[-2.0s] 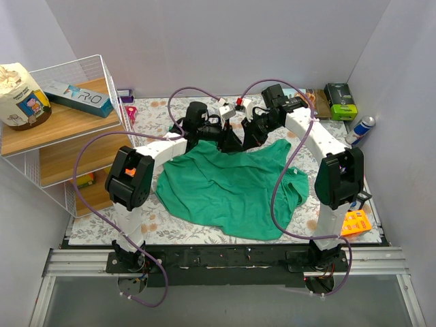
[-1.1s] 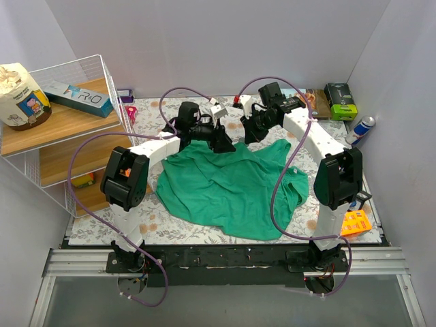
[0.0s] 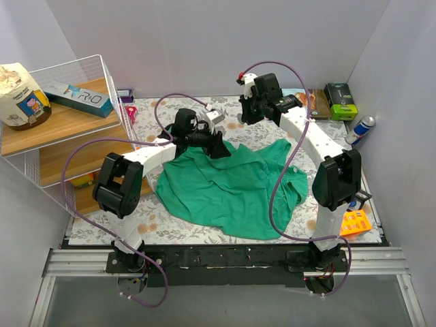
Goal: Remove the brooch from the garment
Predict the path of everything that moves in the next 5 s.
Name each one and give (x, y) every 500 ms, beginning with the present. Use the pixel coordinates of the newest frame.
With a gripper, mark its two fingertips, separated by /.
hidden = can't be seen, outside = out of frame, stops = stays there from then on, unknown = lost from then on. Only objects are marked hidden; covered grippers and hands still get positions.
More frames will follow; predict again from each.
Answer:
small round brooch: (240, 119) (239, 123) (235, 130) stops
robot's left gripper: (226, 148)/(231, 154) (214, 120)/(221, 132) (223, 114)/(227, 125) (231, 122)/(233, 130) (234, 126)/(234, 131) (236, 128)/(237, 131) (236, 128)/(236, 131) (237, 129)/(237, 131) (239, 129)/(239, 131) (239, 131)/(240, 133) (233, 135)/(235, 144)
robot's right gripper: (244, 119)/(244, 119) (242, 124)/(242, 124) (238, 130)/(238, 130) stops

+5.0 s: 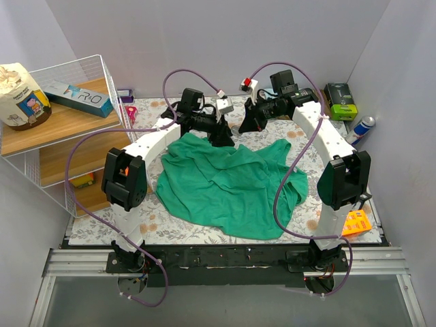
small round brooch: (236, 130) (244, 128) (279, 131) (321, 155) (331, 158) hidden hidden hidden hidden hidden hidden
robot's left gripper: (233, 135)/(235, 144) (223, 134)/(227, 144) (204, 150)/(210, 157) (187, 144)/(195, 151) (206, 135)/(215, 145) (209, 136)/(221, 145) (212, 139)/(224, 148) stops
robot's right gripper: (239, 130)/(239, 130) (243, 130)/(243, 130) (282, 130)/(282, 130) (328, 158)/(328, 158) (335, 163)/(335, 163) (338, 176)/(338, 176) (339, 184)/(339, 184) (343, 170)/(343, 170) (344, 172)/(344, 172) (343, 174)/(343, 174) (336, 179)/(341, 175)

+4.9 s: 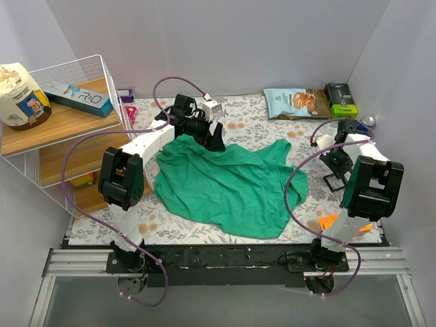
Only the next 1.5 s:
robot's left gripper: (213, 140)/(226, 150) (213, 140)/(226, 150) (211, 118)/(226, 130) (205, 113)/(224, 120)
robot's right gripper: (338, 178)/(341, 175) (325, 161)/(335, 155) (270, 102)/(290, 90) (244, 97)/(265, 85)

